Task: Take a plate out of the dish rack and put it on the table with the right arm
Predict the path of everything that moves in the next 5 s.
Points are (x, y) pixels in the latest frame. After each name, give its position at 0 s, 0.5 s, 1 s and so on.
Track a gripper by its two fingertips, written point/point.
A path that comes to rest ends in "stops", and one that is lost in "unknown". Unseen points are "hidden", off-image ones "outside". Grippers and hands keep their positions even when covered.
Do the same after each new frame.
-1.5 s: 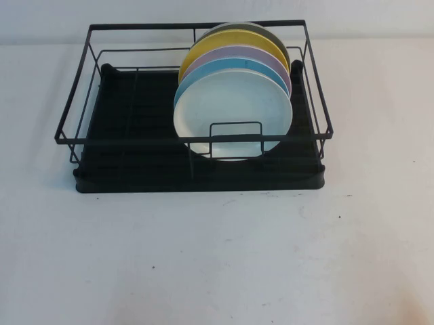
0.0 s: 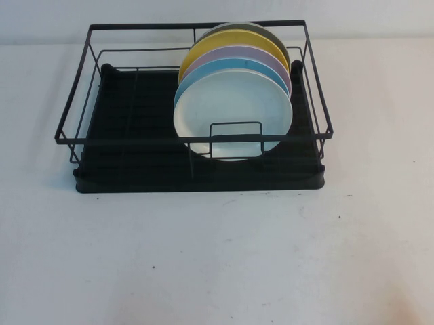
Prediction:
white plate: (233, 114) (233, 114) (233, 114) (233, 114) (233, 114) (233, 114) (233, 114) (233, 114) (233, 114) (231, 107) (234, 42)
robot's right gripper: outside outside outside (430, 142)/(430, 142) (309, 82)/(309, 82) (259, 86)/(273, 70) (259, 81)/(270, 65) (255, 86)/(266, 71) (257, 95)/(267, 80) (263, 90)/(266, 85) (280, 10)/(283, 5)

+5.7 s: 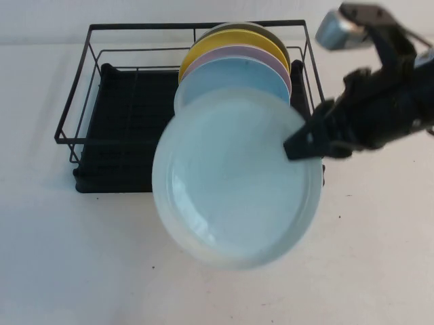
white plate: (237, 178) (226, 242) (229, 246) (240, 242) stops
robot's right gripper: (290, 145)/(295, 144) (271, 224)/(276, 225) (279, 228)/(283, 229) (280, 220)/(304, 226) (316, 199)/(317, 199) (396, 243)/(396, 243) outside outside outside outside outside

